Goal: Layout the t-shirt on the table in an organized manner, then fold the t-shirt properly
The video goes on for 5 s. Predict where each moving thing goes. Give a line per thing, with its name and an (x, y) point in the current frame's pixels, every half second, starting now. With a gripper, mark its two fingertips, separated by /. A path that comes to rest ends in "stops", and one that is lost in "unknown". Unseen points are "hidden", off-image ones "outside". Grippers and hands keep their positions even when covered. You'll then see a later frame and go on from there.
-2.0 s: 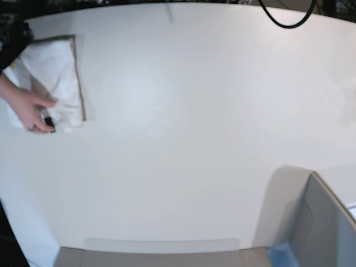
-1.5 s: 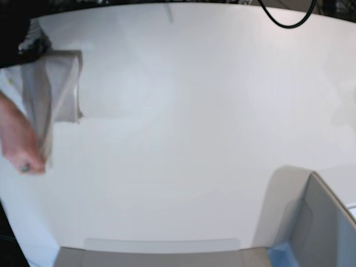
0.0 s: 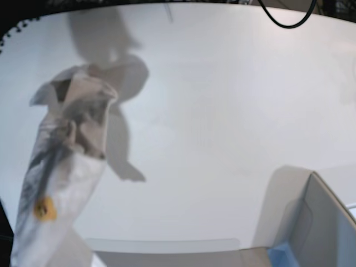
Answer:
white printed t-shirt: (64, 166) (92, 133) stops
robot's left gripper: (221, 9)/(221, 9) (221, 9)/(221, 9) (221, 9)/(221, 9) (221, 9)/(221, 9) (223, 5)/(223, 5) outside outside outside outside outside (259, 29)/(259, 30)
robot's right gripper: (112, 3)/(111, 3) (112, 3)/(111, 3) (112, 3)/(111, 3) (112, 3)/(111, 3) outside outside outside outside outside (69, 3)/(69, 3) (85, 37)/(85, 37)

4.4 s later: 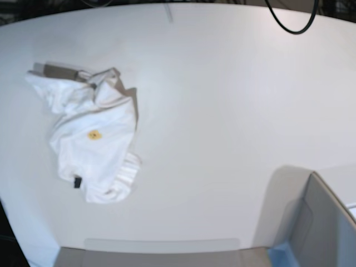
white printed t-shirt: (92, 133) (92, 133) (92, 133) (92, 133) (92, 133) (92, 133) (92, 133) (104, 134) (126, 136) (136, 134) (137, 132)
robot's left gripper: outside (259, 23)/(259, 23) (255, 55)/(255, 55) (253, 92)/(241, 91) (165, 96)/(152, 85) (132, 95)/(122, 81) (121, 108)/(111, 93) (120, 119)/(110, 106) (130, 128)/(129, 127) (170, 120)/(167, 119) (188, 134)/(172, 127)
robot's right gripper: outside (83, 32)/(83, 32) (95, 58)/(95, 58) (103, 86)/(103, 86) (51, 99)/(46, 99) (32, 96)/(27, 96) (37, 98)/(31, 98) (36, 96)/(31, 96) (37, 96)/(32, 96) (36, 105)/(30, 104) (35, 105)/(30, 105)

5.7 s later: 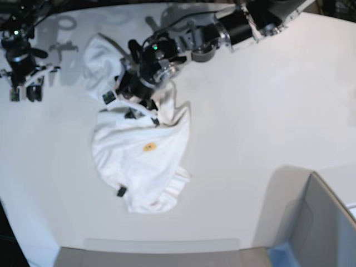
white printed t-shirt: (138, 132) (138, 132) (138, 133) (151, 136) (179, 136) (189, 135) (189, 135) (189, 135) (187, 135) (185, 138) (183, 141)
robot's left gripper: (127, 113)/(120, 99) (131, 117)/(124, 103) (120, 115)/(119, 113) (182, 197)/(180, 197) (272, 141)/(271, 142) (265, 130)/(264, 131) (267, 127)/(265, 128) (266, 127)/(265, 128) (266, 125)/(265, 126) (267, 124)/(265, 125) (267, 118)/(265, 119)
robot's right gripper: (36, 100)/(30, 100) (36, 100)/(30, 100) (37, 102)/(31, 102) (36, 106)/(30, 105) (41, 112)/(35, 112) (114, 93)/(108, 96) (136, 89)/(132, 94) (139, 88)/(135, 93) (131, 99)/(131, 99) (111, 133)/(111, 133) (78, 196)/(78, 196)

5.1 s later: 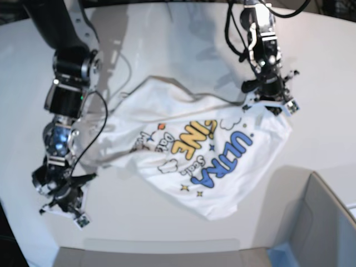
white printed t-shirt: (182, 142) (182, 142) (182, 142) (182, 142) (182, 142) (182, 142) (182, 142) (181, 143) (180, 143) (178, 147) (173, 148)
robot's left gripper: (268, 115)/(266, 116) (266, 111)/(265, 112) (266, 111)/(264, 112) (266, 111)/(264, 112) (266, 111)/(264, 112) (266, 111)/(264, 112) (266, 111)/(264, 112) (266, 111)/(264, 112) (266, 111)/(264, 112) (261, 106)/(260, 107) (260, 106)/(259, 107)
robot's right gripper: (76, 203)/(76, 203) (65, 185)/(56, 189) (76, 114)/(67, 118) (111, 94)/(103, 99) (114, 94)/(107, 99) (129, 94)/(122, 100) (129, 100)/(122, 106) (136, 99)/(130, 105) (120, 103)/(119, 104) (87, 124)/(87, 125) (27, 151)/(26, 151)

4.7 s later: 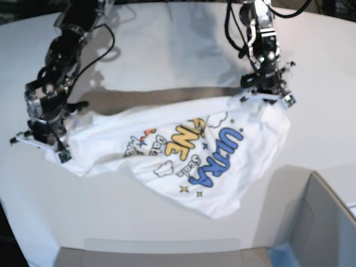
white printed t-shirt: (178, 149) (170, 147) (163, 143) (160, 142) (160, 142) (160, 142) (160, 142) (160, 142) (160, 143) (159, 144) (159, 158)
robot's left gripper: (262, 106)/(261, 106) (261, 98)/(259, 99) (266, 89)/(265, 90) (253, 75)/(251, 75) (231, 77)/(217, 81) (234, 83)/(220, 86) (231, 77)/(220, 78) (233, 70)/(221, 71) (222, 65)/(211, 65) (205, 76)/(204, 76) (220, 139)/(219, 139)
robot's right gripper: (49, 142)/(48, 143) (22, 146)/(21, 146) (16, 139)/(15, 139) (17, 125)/(16, 125) (17, 120)/(16, 120) (18, 120)/(17, 120) (18, 120)/(17, 120) (18, 120)/(17, 120) (18, 120)/(17, 120) (18, 118)/(17, 118) (15, 161)/(14, 161)

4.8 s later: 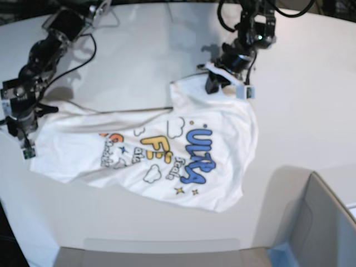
white printed t-shirt: (159, 145) (158, 173) (164, 205) (170, 236) (181, 210) (196, 178) stops
robot's left gripper: (202, 93)/(201, 93) (235, 199)/(234, 199) (267, 265)/(266, 266) outside (303, 184)/(303, 185) (285, 133)/(284, 134) (284, 133)/(283, 134) (283, 134)/(283, 134) (284, 134)/(283, 134) (283, 133)/(282, 133) (279, 132)/(278, 133)
robot's right gripper: (22, 132)/(21, 132) (25, 207)/(24, 207) (57, 266)/(57, 266) outside (33, 234)/(33, 234) (36, 142)/(36, 142) (135, 139)/(131, 143) (156, 127)/(154, 134) (152, 139)/(147, 144) (148, 115)/(142, 117) (149, 115)/(142, 118)

